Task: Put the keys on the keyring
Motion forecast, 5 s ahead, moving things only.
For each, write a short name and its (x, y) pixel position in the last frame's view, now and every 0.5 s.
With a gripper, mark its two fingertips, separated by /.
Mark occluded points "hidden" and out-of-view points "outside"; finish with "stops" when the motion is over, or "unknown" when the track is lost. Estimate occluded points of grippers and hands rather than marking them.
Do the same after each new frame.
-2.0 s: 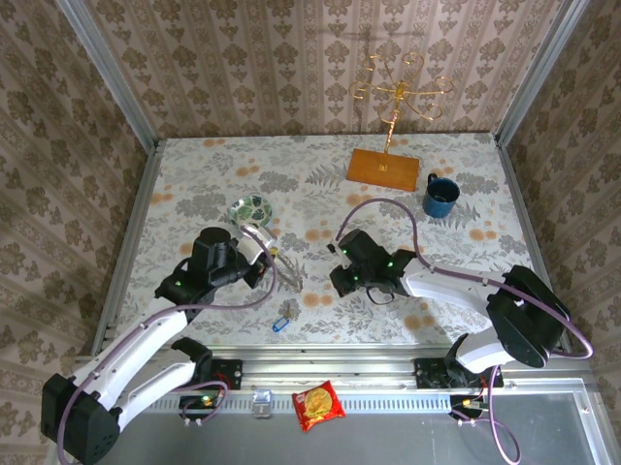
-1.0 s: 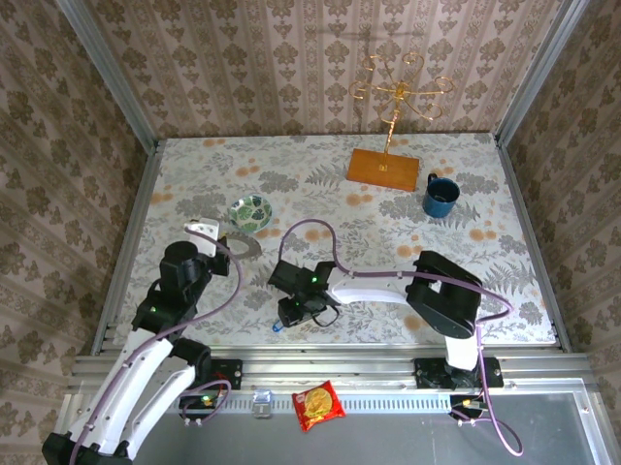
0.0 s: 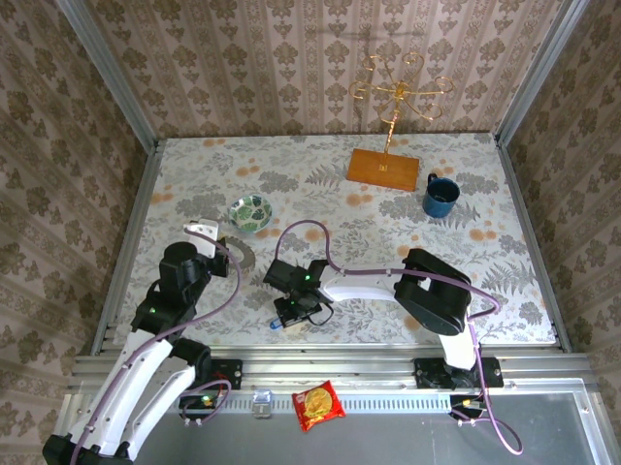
large metal keyring disc: (236, 255) (244, 253) (277, 270) (300, 281) (308, 287) stops
key with blue tag: (279, 322) (302, 319) (331, 288) hidden hidden hidden hidden hidden hidden hidden hidden
robot's left gripper: (218, 235)/(219, 235) (228, 236)/(229, 237) (268, 252)/(269, 253) (294, 262)/(294, 262) (304, 271)/(304, 271) stops
robot's right gripper: (290, 319)/(290, 319) (305, 312)/(305, 312) (332, 281)/(332, 281) (326, 273)/(327, 273) (318, 276)/(318, 276) (311, 274)/(311, 274) (312, 272)/(312, 271) stops

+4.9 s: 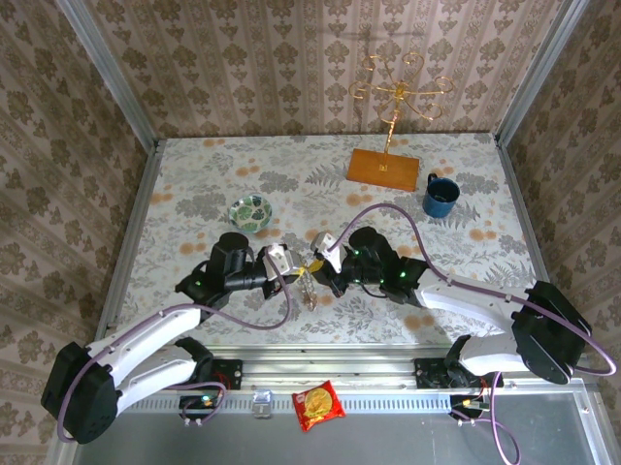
large metal keyring disc: (307, 284) (307, 283) (307, 286) (308, 285) (312, 283) (313, 284) (313, 284) (313, 284) (313, 287) (316, 289) (318, 290)
robot's left gripper: (304, 268)/(304, 268) (305, 267)/(305, 267) (304, 269)/(304, 269) (306, 267)/(306, 268) (310, 267)/(310, 267) (311, 269)/(311, 270) (312, 270)/(312, 270) (313, 269)/(313, 270) (314, 269)/(314, 269) (313, 273)/(314, 275) (314, 276)/(315, 280)

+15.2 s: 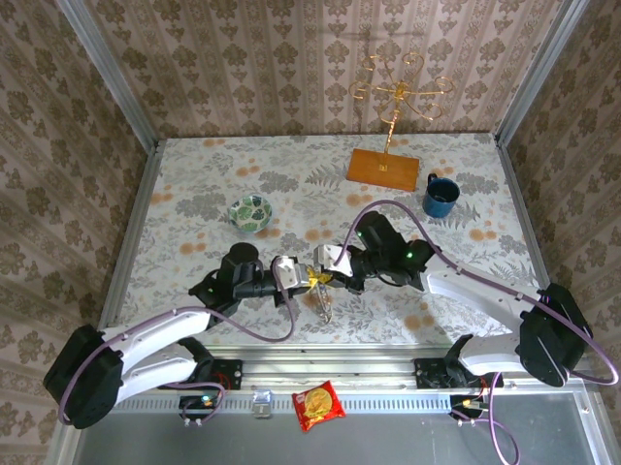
robot's right gripper: (320, 279)/(320, 279) (321, 281)/(321, 274) (324, 279)/(325, 277) (326, 278)/(326, 278) (325, 281)/(325, 273) (330, 274)/(331, 265) (321, 281)/(321, 271) (319, 279)/(319, 278) (320, 281)/(320, 280) (322, 282)/(322, 276) (325, 284)/(326, 277)

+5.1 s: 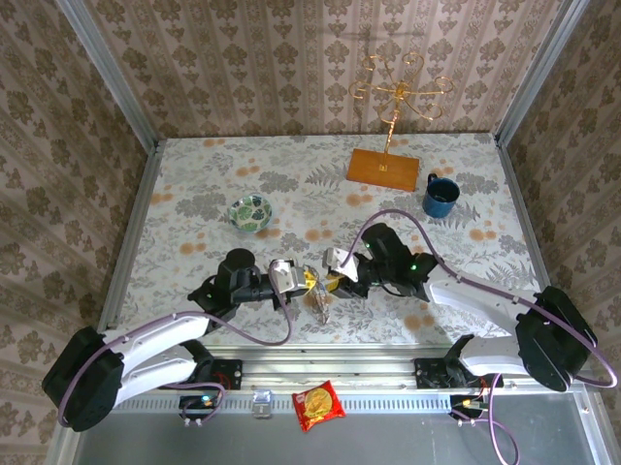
large metal keyring disc: (318, 294) (317, 293) (319, 291) (316, 291) (300, 293) (284, 295) (272, 296) (281, 296) (286, 295) stops
robot's left gripper: (315, 280)/(315, 281) (315, 278)/(315, 279) (315, 275)/(315, 276) (314, 274)/(315, 275) (280, 237)/(303, 270) (188, 231)/(230, 236) (193, 232)/(233, 235) (192, 230)/(231, 232) (187, 232)/(225, 233) (185, 231)/(220, 230) (186, 224)/(220, 224)
robot's right gripper: (327, 287)/(328, 278) (317, 290)/(319, 278) (320, 277)/(320, 276) (325, 276)/(325, 275) (320, 268)/(320, 267) (270, 275)/(271, 275) (308, 279)/(308, 279) (332, 281)/(332, 278) (349, 257)/(366, 233) (407, 226)/(437, 220) (414, 217)/(444, 215)

